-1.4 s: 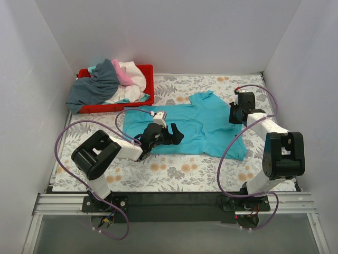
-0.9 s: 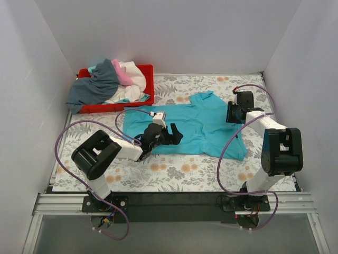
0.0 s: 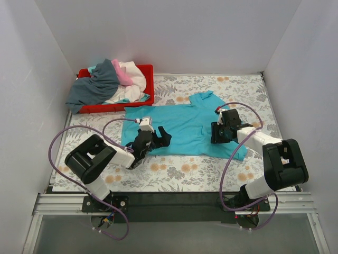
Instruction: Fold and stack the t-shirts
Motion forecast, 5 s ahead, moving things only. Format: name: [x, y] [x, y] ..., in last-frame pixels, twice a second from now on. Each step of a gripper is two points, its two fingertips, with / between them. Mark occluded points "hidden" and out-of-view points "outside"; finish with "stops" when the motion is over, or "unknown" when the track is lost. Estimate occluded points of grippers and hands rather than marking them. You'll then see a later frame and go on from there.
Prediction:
turquoise t-shirt: [189, 130] [189, 134] [189, 139] [189, 144] [189, 146] stops
robot's left gripper: [162, 140]/[169, 131] [159, 145]/[165, 135] [162, 148]/[166, 138] [164, 151]/[168, 141] [166, 160]/[170, 149] [151, 139]/[158, 127] [135, 124]/[142, 112] [131, 119]/[138, 109] [132, 120]/[136, 114] [132, 120]/[135, 116] [133, 119]/[133, 119]
robot's right gripper: [212, 141]/[216, 141] [209, 147]/[214, 147] [206, 157]/[211, 157] [212, 159]/[218, 159] [213, 157]/[220, 157] [209, 128]/[217, 127] [205, 104]/[213, 104] [204, 105]/[211, 104] [206, 104]/[213, 104] [205, 104]/[212, 104] [203, 103]/[210, 103]

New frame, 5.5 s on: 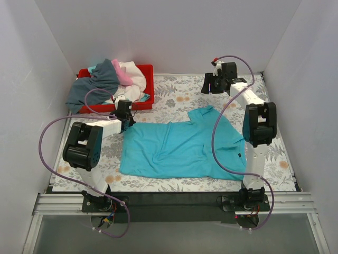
robot's left gripper: [131, 120]/[131, 120] [131, 120]/[131, 120] [131, 120]/[131, 120] [131, 121]/[131, 121] [131, 121]/[131, 121] [127, 121]/[127, 121] [122, 122]/[122, 122] [123, 123]/[123, 123] stops
robot's right gripper: [203, 91]/[210, 90] [205, 103]/[212, 103] [208, 108]/[215, 108] [209, 106]/[210, 106] [211, 104]/[211, 104] [216, 108]/[216, 108] [222, 118]/[222, 118] [214, 124]/[218, 124] [206, 124]/[215, 123] [206, 125]/[215, 123] [205, 125]/[210, 125]

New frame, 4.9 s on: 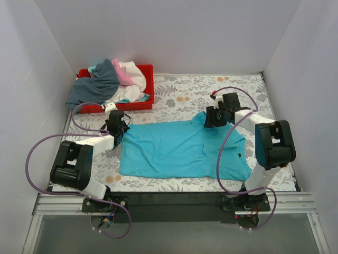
turquoise t-shirt: [187, 149] [187, 149] [187, 149] [187, 149] [186, 151] [186, 155] [186, 158] stops
robot's left gripper: [125, 123]/[125, 123] [125, 123]/[125, 123] [125, 123]/[125, 123] [124, 121]/[124, 121] [124, 124]/[124, 124] [124, 131]/[124, 131] [123, 137]/[123, 137] [122, 143]/[123, 142] [121, 138]/[121, 129] [136, 133]/[138, 124] [145, 137]/[147, 128]
robot's right gripper: [205, 125]/[210, 125] [208, 126]/[208, 126] [206, 126]/[206, 126] [214, 121]/[214, 121] [222, 129]/[222, 129] [223, 140]/[223, 140] [218, 145]/[218, 145] [220, 150]/[220, 150] [213, 150]/[226, 146] [213, 142]/[225, 141] [226, 137]/[237, 140]

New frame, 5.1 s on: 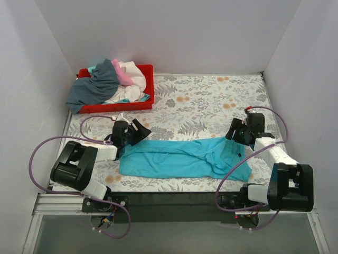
turquoise t-shirt: [187, 158] [188, 158] [190, 158] [190, 158] [190, 158] [191, 157] [188, 152] [186, 151] stops
robot's left gripper: [147, 136]/[149, 128] [147, 136]/[149, 128] [146, 136]/[148, 128] [142, 130]/[144, 122] [142, 139]/[144, 129] [145, 140]/[147, 130] [140, 132]/[141, 122] [139, 131]/[139, 122] stops
robot's right gripper: [228, 136]/[236, 139] [233, 138]/[235, 138] [241, 140]/[241, 140] [236, 139]/[241, 142] [235, 139]/[240, 142] [234, 140]/[239, 142] [233, 131]/[237, 133] [236, 133]/[236, 133] [243, 133]/[243, 133] [241, 129]/[249, 133] [235, 141]/[239, 143]

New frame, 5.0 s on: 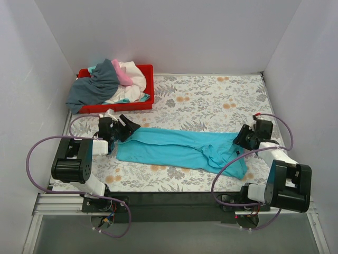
turquoise t-shirt: [185, 150] [185, 144] [182, 129] [181, 128] stops
robot's left gripper: [136, 132]/[137, 123] [136, 130]/[137, 121] [133, 121]/[135, 112] [135, 123]/[139, 113] [144, 125]/[149, 116] [143, 128]/[149, 118] [144, 128]/[149, 118] [144, 128]/[149, 118] [173, 121]/[182, 115] [187, 130]/[198, 127] [190, 129]/[201, 126]
robot's right gripper: [235, 141]/[239, 143] [234, 132]/[234, 132] [229, 114]/[229, 114] [224, 109]/[230, 110] [201, 121]/[206, 120] [197, 125]/[197, 125] [194, 135]/[195, 134] [192, 139]/[195, 138] [211, 126]/[217, 126] [217, 132]/[224, 132] [217, 133]/[224, 133]

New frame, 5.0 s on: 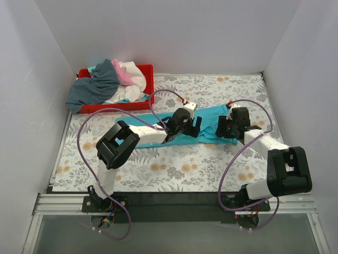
turquoise t-shirt: [179, 128] [179, 128] [179, 128] [178, 128] [178, 128] [178, 128] [179, 129] [183, 131] [186, 134] stops
robot's left gripper: [191, 130]/[202, 126] [192, 131]/[203, 129] [193, 131]/[197, 130] [187, 139]/[192, 138] [176, 125]/[184, 122] [151, 129]/[159, 123] [149, 132]/[157, 125] [156, 141]/[163, 133] [179, 162]/[186, 155] [180, 155]/[188, 150] [175, 166]/[184, 162]
robot's right gripper: [217, 133]/[224, 133] [220, 136]/[220, 136] [223, 134]/[223, 134] [224, 141]/[225, 141] [223, 133]/[229, 133] [220, 130]/[227, 130] [218, 129]/[223, 129] [216, 111]/[221, 111] [208, 96]/[213, 96] [207, 94]/[214, 94] [198, 113]/[204, 112]

